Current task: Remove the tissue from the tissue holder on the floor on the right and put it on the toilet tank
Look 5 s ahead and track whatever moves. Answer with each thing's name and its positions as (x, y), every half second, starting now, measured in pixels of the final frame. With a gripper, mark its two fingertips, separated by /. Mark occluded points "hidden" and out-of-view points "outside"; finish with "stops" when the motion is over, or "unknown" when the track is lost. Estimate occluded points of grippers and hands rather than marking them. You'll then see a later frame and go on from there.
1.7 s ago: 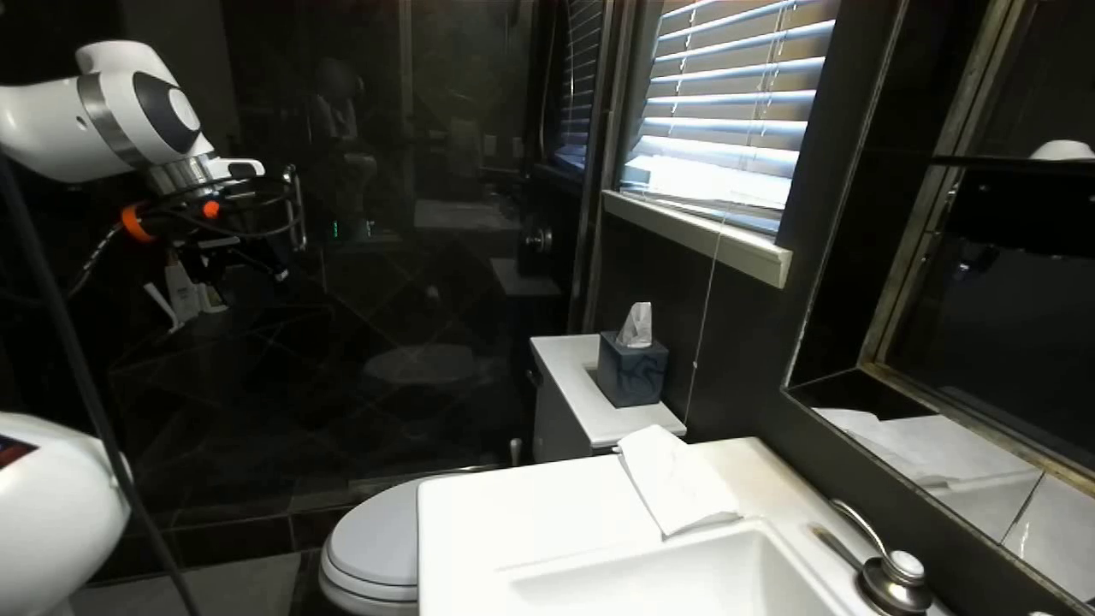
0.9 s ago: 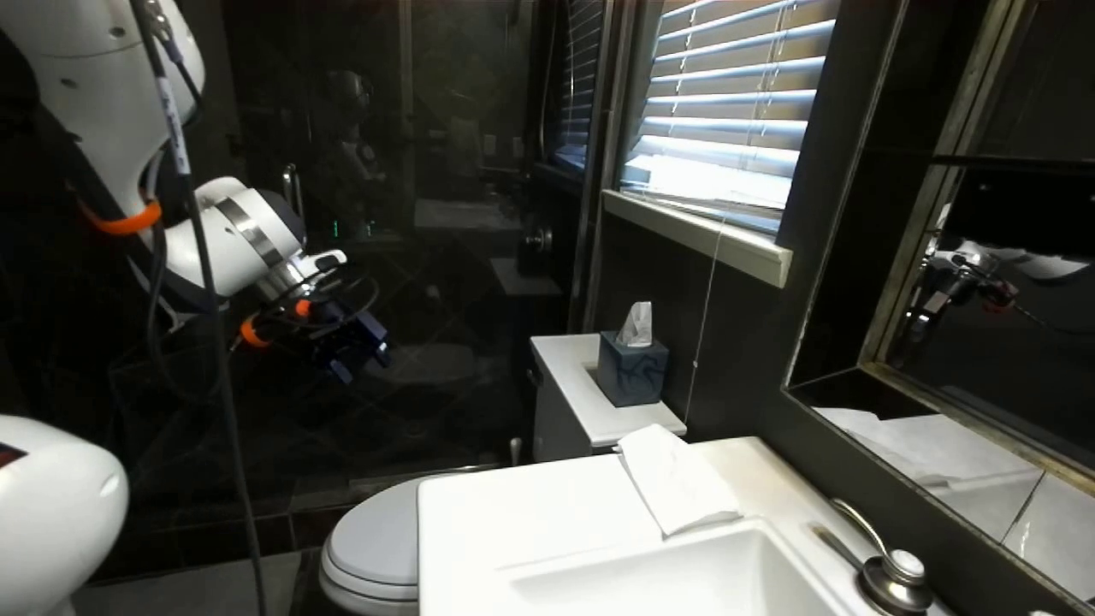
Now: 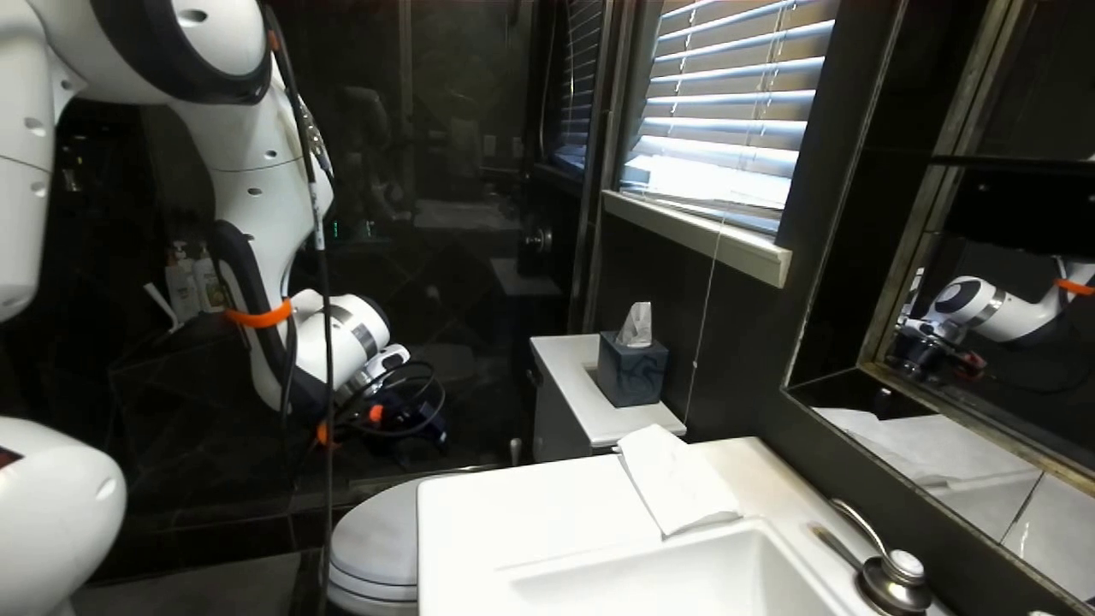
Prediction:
gripper: (449, 451)/(413, 463) (450, 473)/(416, 486) (449, 517)/(421, 530) (461, 524)/(433, 542) (471, 514)/(444, 534) (479, 527)/(455, 549) (480, 533)/(459, 553) (482, 531)/(466, 546) (481, 527)/(467, 540) (477, 513)/(463, 524) (479, 494)/(466, 505)

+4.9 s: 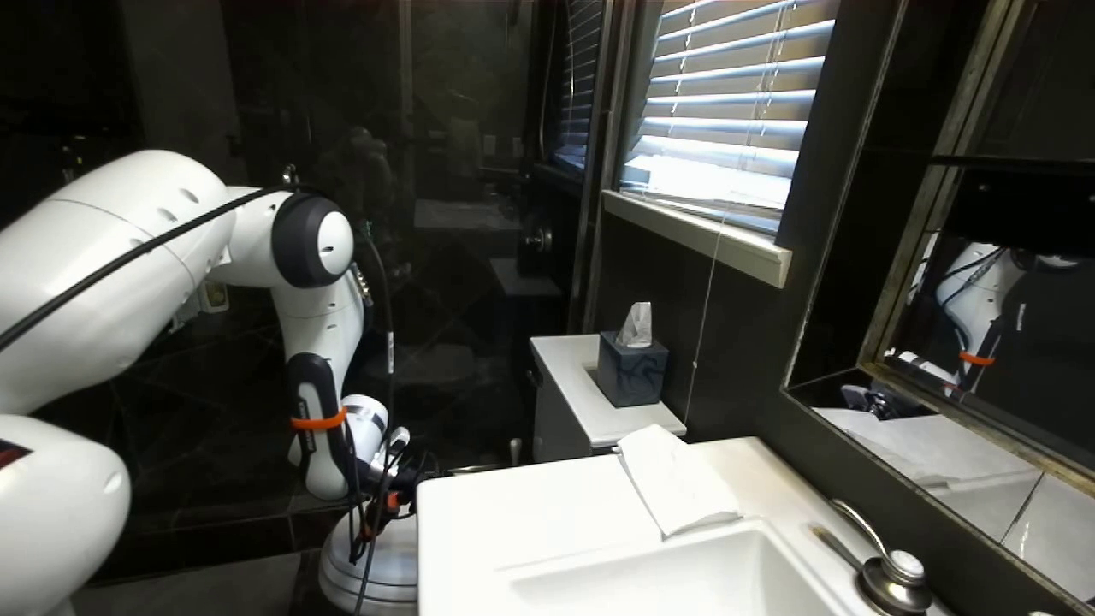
white toilet paper roll: hidden hidden (457, 481) (456, 462) (457, 431) (467, 376) (475, 373) (521, 323) (558, 318) (575, 342) (577, 347)
gripper: (478, 499)/(465, 511) (479, 482)/(467, 491) (478, 471)/(468, 478) (475, 453)/(466, 459) (472, 416)/(467, 417) (481, 361)/(476, 362) (486, 360)/(482, 360) (536, 305)/(532, 304) (575, 305)/(572, 302) (592, 331)/(590, 326) (599, 346)/(598, 342)

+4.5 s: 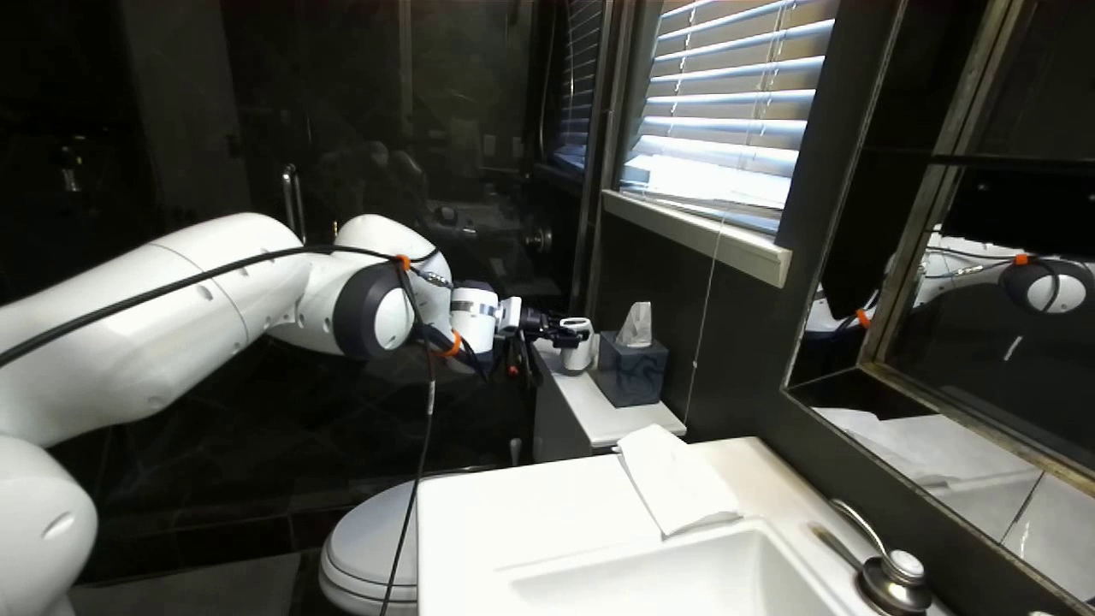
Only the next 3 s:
gripper: (593, 333)/(591, 328) (599, 347)/(598, 341) (597, 346)/(592, 330) (589, 337)/(584, 322) (565, 312)/(552, 303) (553, 317)/(531, 311) (523, 317)/(492, 312)

